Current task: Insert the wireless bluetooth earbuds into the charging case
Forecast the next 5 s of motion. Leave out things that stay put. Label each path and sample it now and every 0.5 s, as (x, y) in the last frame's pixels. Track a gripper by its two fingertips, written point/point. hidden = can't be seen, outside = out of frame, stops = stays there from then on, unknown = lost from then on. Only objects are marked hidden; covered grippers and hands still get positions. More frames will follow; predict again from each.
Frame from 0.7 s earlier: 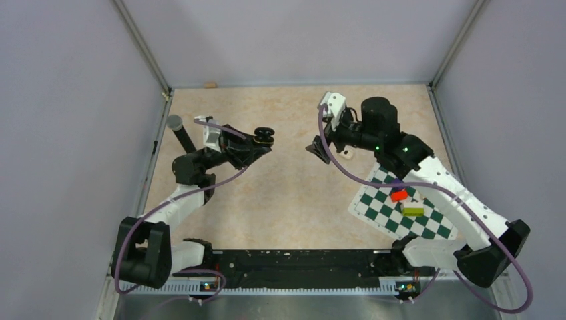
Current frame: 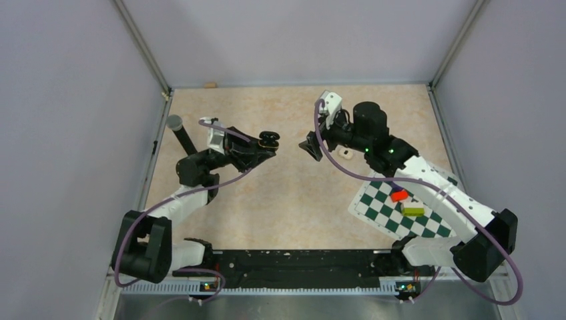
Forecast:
black earbud charging case: (269, 140) (277, 147) (286, 155) (292, 155) (293, 158) (294, 159) (293, 152) (289, 144) (293, 147) (298, 153) (299, 153)
robot's left gripper: (275, 145)/(275, 152) (288, 164)/(287, 171) (290, 169)/(289, 176) (295, 159)/(294, 165) (295, 160)/(295, 166) (296, 162)/(295, 168) (295, 154)/(298, 157) (285, 154)/(289, 155) (290, 150)/(294, 152) (295, 160)/(300, 160) (294, 160)/(299, 160)
robot's right gripper: (300, 143)/(317, 120) (303, 143)/(321, 121) (302, 144)/(320, 122) (302, 146)/(319, 122) (304, 141)/(323, 118) (307, 170)/(312, 140) (343, 109)/(372, 99) (353, 104)/(384, 98) (359, 102)/(391, 97) (363, 102)/(394, 98) (364, 101)/(396, 98)

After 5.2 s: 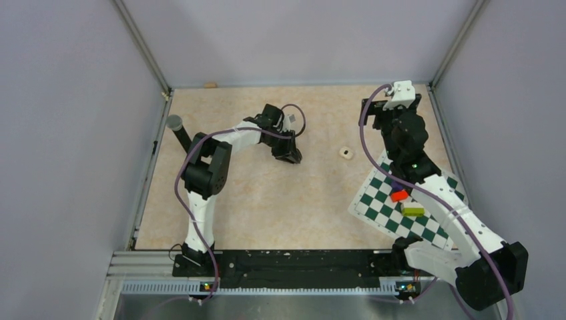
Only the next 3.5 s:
robot's left gripper: (294, 162)/(299, 161) (293, 161)/(309, 157) (285, 154)/(303, 151) (197, 119)/(216, 118) (189, 145)/(211, 147) (208, 141)/(231, 156) (207, 148)/(231, 161) (210, 146)/(233, 161)
robot's right gripper: (365, 101)/(397, 98) (365, 101)/(397, 98) (367, 100)/(399, 98) (365, 103)/(396, 99) (354, 113)/(383, 103) (373, 126)/(406, 109) (360, 147)/(389, 131) (370, 136)/(401, 123)

